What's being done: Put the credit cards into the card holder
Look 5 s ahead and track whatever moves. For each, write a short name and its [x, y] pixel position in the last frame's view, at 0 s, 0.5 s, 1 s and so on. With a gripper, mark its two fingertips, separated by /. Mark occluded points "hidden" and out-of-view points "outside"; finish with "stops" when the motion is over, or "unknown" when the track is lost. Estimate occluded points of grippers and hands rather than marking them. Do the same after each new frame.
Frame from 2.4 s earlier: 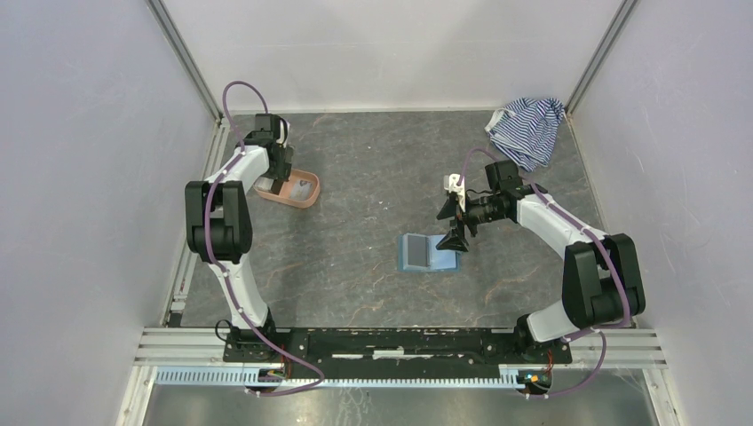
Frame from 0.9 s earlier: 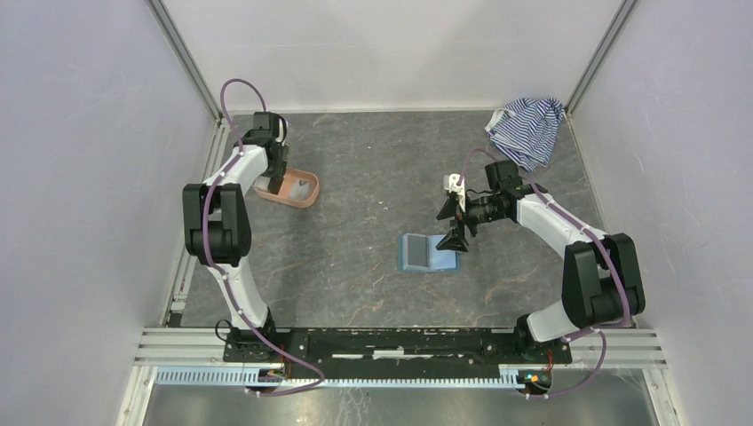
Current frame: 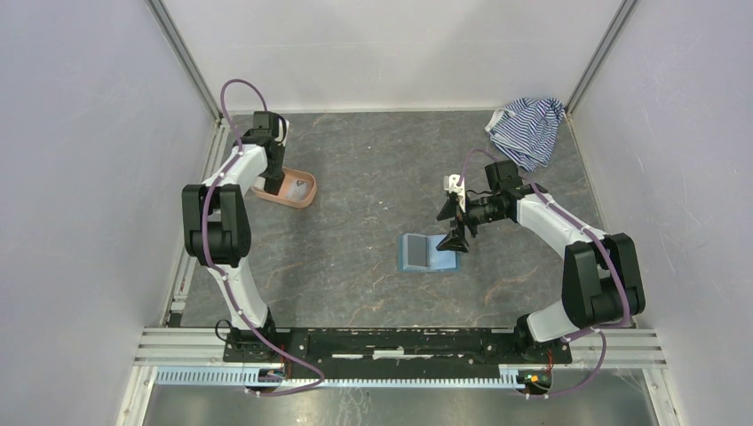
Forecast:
black credit card: [273, 184] [271, 182] [272, 179] [340, 203] [402, 225] [419, 231] [428, 234] [430, 234] [439, 244] stops
robot's left gripper: [266, 176]/[268, 177] [271, 177]/[271, 177] [277, 173]/[277, 173] [324, 166]/[324, 166] [406, 231]/[406, 231] [418, 234]/[418, 234] [424, 233]/[424, 233] [414, 223]/[424, 227] [386, 244]/[403, 243] [392, 251]/[409, 250] [397, 248]/[407, 247]
robot's right gripper: [437, 246]/[437, 219] [437, 246]/[437, 219] [437, 247]/[437, 219] [437, 242]/[438, 211] [434, 252]/[437, 231] [434, 240]/[437, 227] [433, 237]/[433, 237] [433, 237]/[433, 237] [442, 247]/[442, 247] stops

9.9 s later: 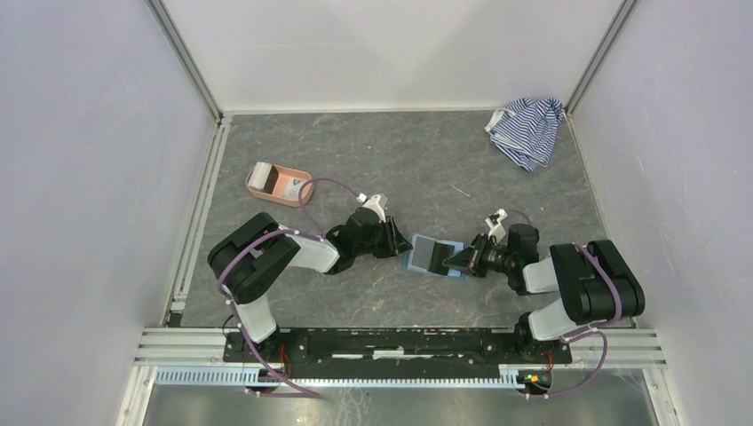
black credit card: [441, 259] [440, 260] [439, 260] [437, 256] [431, 253] [429, 253] [428, 253] [426, 253] [427, 253] stops
robot's left gripper: [405, 249]/[411, 248] [405, 249]/[411, 248] [405, 249]/[411, 248] [406, 249]/[411, 248] [406, 249]/[412, 249] [405, 249]/[414, 248] [407, 248]/[418, 246] [407, 247]/[421, 248] [410, 245]/[423, 246] stops
robot's right gripper: [444, 262]/[444, 262] [444, 264]/[444, 264] [442, 263]/[442, 263] [439, 257]/[439, 257] [432, 256]/[432, 256] [430, 256]/[430, 256] [429, 257]/[429, 257] [429, 257]/[429, 257] [429, 255]/[432, 258] [432, 255]/[437, 258] [431, 255]/[440, 257]

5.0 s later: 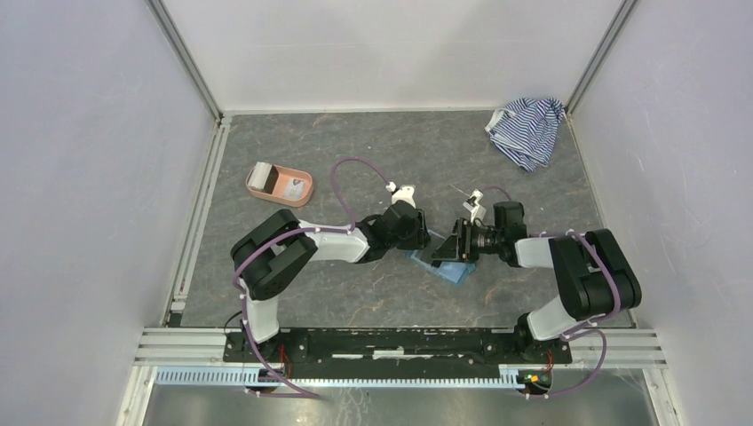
robot's left gripper: [416, 243]/[428, 244] [419, 242]/[430, 243] [417, 246]/[428, 246] [415, 253]/[426, 251] [414, 258]/[425, 255] [413, 266]/[424, 263] [405, 270]/[415, 267] [401, 274]/[407, 272] [406, 274]/[411, 272] [410, 279]/[415, 276] [407, 281]/[416, 275]
robot's right gripper: [432, 255]/[441, 257] [433, 255]/[443, 256] [430, 257]/[441, 256] [427, 266]/[440, 256] [426, 273]/[438, 253] [425, 271]/[437, 245] [433, 243]/[440, 228] [440, 239]/[440, 239] [437, 245]/[437, 245] [445, 220]/[446, 220] [453, 234]/[456, 231]

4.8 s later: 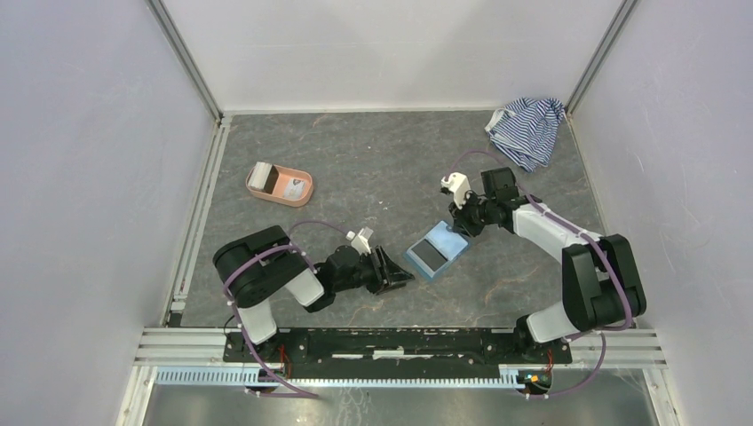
robot's left gripper: [405, 282]/[413, 277] [411, 277]/[421, 266] [406, 273]/[419, 261] [373, 256]/[396, 252] [394, 259]/[410, 257] [405, 257]/[417, 253] [408, 261]/[416, 256] [408, 263]/[418, 255] [387, 248]/[403, 241] [379, 258]/[397, 249] [400, 263]/[413, 252]
robot's right gripper: [453, 229]/[454, 227] [454, 234]/[459, 226] [450, 240]/[453, 231] [446, 247]/[448, 234] [451, 247]/[451, 247] [456, 246]/[456, 246] [454, 245]/[454, 245] [455, 242]/[456, 240] [436, 265]/[438, 243] [430, 274]/[434, 248] [429, 261]/[431, 250]

